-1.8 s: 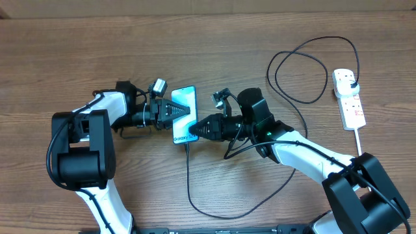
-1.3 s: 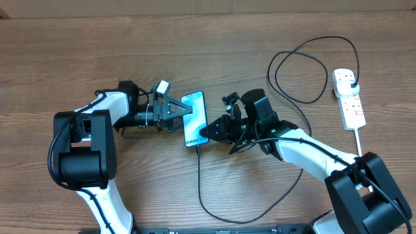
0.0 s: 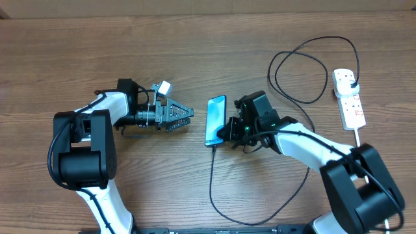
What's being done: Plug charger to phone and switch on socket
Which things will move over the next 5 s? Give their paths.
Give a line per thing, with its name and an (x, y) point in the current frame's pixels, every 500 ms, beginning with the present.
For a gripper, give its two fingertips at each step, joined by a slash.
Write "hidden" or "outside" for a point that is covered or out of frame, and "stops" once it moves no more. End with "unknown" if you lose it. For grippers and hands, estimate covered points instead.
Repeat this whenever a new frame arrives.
Galaxy smartphone: (215, 121) (206, 122) (202, 123) (203, 124) (203, 124) (204, 122) stops
robot's left gripper: (190, 120)/(193, 112) (190, 120)/(193, 112) (190, 120)/(193, 112) (190, 120)/(193, 112) (190, 120)/(193, 112) (190, 120)/(193, 112) (190, 120)/(193, 112) (190, 120)/(193, 112) (188, 122)/(194, 115) (186, 123)/(194, 117) (181, 124)/(193, 120)
robot's right gripper: (221, 135)/(221, 135) (214, 137)/(214, 137) (210, 139)/(211, 139) (209, 139)/(213, 140) (200, 135)/(214, 139) (197, 132)/(216, 138) (199, 123)/(220, 132) (201, 120)/(222, 130) (201, 120)/(222, 130) (205, 118)/(227, 127) (214, 122)/(238, 131)

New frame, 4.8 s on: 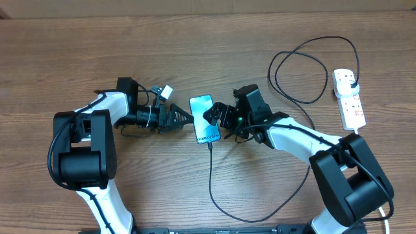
robot's right gripper: (208, 117)/(230, 127) (225, 136)/(251, 143) (227, 134)/(255, 139) (227, 134)/(255, 139) (227, 134)/(255, 139) (227, 134)/(255, 139) (227, 134)/(255, 139) (227, 134)/(255, 139) (227, 134)/(255, 139) (227, 134)/(255, 139) (237, 134)/(265, 143)

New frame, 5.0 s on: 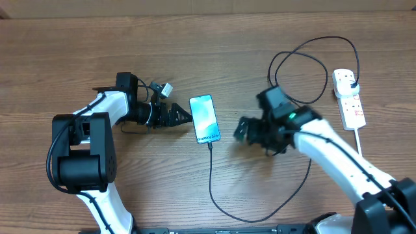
robot's right gripper: (237, 134)/(265, 143) (320, 85)/(345, 109) (369, 95)/(385, 124) (363, 99)/(377, 125) (361, 96)/(377, 121) (358, 97)/(374, 122) (358, 97)/(375, 122) (358, 98)/(374, 122) (345, 101)/(365, 124) (340, 107)/(364, 128) (319, 93)/(348, 108)

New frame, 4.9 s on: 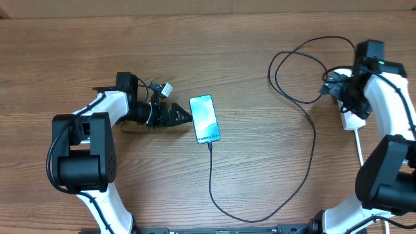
robot's left gripper: (177, 121)/(191, 118) (177, 121)/(191, 118) (177, 121)/(191, 118) (177, 121)/(191, 118) (177, 121)/(191, 118) (177, 121)/(191, 118) (177, 121)/(191, 118) (177, 121)/(191, 118) (177, 121)/(191, 118) (161, 116)/(183, 119) (139, 97)/(168, 105)
robot's right gripper: (326, 93)/(354, 110) (315, 92)/(344, 106) stops

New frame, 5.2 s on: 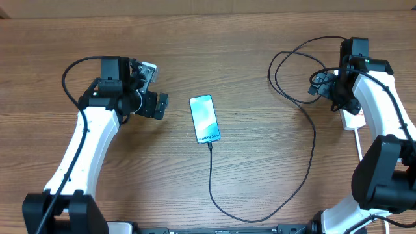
robot's left gripper: (137, 95)/(166, 103) (131, 86)/(163, 96) (137, 87)/(168, 98) (156, 95)/(185, 111) (160, 116)/(188, 132) (169, 143)/(193, 156) (171, 136)/(196, 150) (163, 141)/(189, 156) (162, 140)/(189, 158) (160, 142)/(187, 161) (155, 139)/(184, 157)

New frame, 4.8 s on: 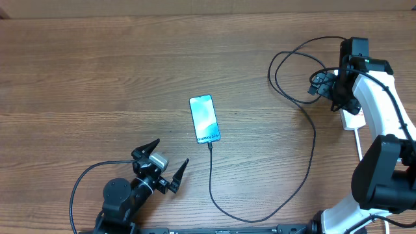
robot's left gripper: (159, 141)/(187, 160) (151, 136)/(181, 155) (146, 135)/(177, 152) stops

